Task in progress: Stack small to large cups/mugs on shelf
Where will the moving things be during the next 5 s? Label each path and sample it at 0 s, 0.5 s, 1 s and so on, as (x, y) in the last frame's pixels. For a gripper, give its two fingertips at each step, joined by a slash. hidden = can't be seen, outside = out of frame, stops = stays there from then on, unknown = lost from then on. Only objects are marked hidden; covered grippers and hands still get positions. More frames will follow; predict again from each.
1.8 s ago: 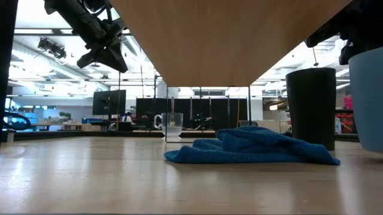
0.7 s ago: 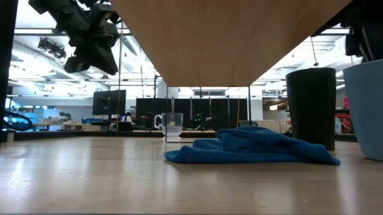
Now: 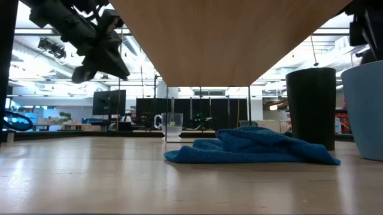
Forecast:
robot's left gripper: (126, 78)/(128, 75) (145, 45)/(146, 43) (155, 56)/(157, 55) (166, 84)/(167, 83) (160, 98)/(161, 97) (160, 107)/(160, 107) (163, 107)/(164, 107) (166, 106)/(166, 106) (161, 108)/(163, 107) (164, 110)/(167, 109) (162, 111)/(166, 110)
robot's right gripper: outside (366, 16)/(365, 25) (358, 15)/(358, 24) (368, 24)/(368, 32) (356, 28)/(358, 34) (357, 29)/(359, 35) (357, 29)/(359, 35) (359, 28)/(361, 34) (360, 28)/(363, 34) stops

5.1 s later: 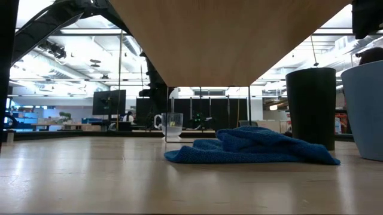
robot's left gripper: (162, 111)/(166, 110) (162, 111)/(165, 110) (160, 111)/(164, 110) (159, 100)/(163, 98) (160, 92)/(163, 90) (154, 107)/(157, 105) (163, 106)/(165, 105) (162, 112)/(164, 111) (162, 115)/(164, 114) stops
robot's right gripper: (362, 27)/(365, 33) (362, 27)/(365, 34) (362, 28)/(365, 34) (348, 19)/(350, 26) (309, 29)/(310, 33) (289, 26)/(290, 30) (272, 46)/(274, 49) stops

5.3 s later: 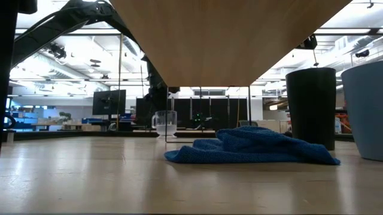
clear glass mug: (165, 125) (159, 110) (157, 96) hidden hidden hidden hidden hidden hidden hidden hidden
robot's left gripper: (162, 115)/(162, 115) (157, 105)/(157, 105) (153, 75)/(153, 75) (154, 34)/(154, 34) (176, 5)/(176, 5) (182, 18)/(182, 18) (183, 34)/(183, 34) (183, 36)/(183, 36) (185, 41)/(185, 41) stops
robot's right gripper: (274, 44)/(275, 47) (274, 44)/(275, 47) (289, 48)/(290, 51) (311, 46)/(313, 49) (321, 49)/(323, 51) (329, 53)/(330, 54) (327, 53)/(328, 55) (327, 54)/(328, 55) stops

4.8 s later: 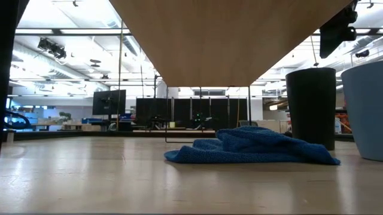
robot's left gripper: (186, 43)/(186, 42) (190, 40)/(192, 39) (190, 40)/(193, 37) (186, 36)/(190, 32) (136, 42)/(139, 42) (107, 73)/(108, 73) (100, 89)/(101, 88) (110, 87)/(111, 86) stops
robot's right gripper: (324, 54)/(325, 56) (324, 54)/(325, 56) (324, 54)/(325, 56) (324, 54)/(325, 56) (335, 48)/(336, 50) (376, 28)/(379, 31) (379, 18)/(382, 21) outside outside outside outside

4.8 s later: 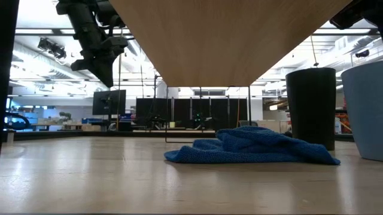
large light blue cup: (371, 110) (371, 110) (371, 110) (375, 108) (379, 31) hidden hidden hidden hidden hidden hidden

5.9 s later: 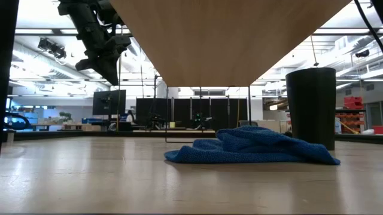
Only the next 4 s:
robot's right gripper: outside outside outside outside outside outside/(233, 7) outside/(225, 2) outside/(226, 1) outside

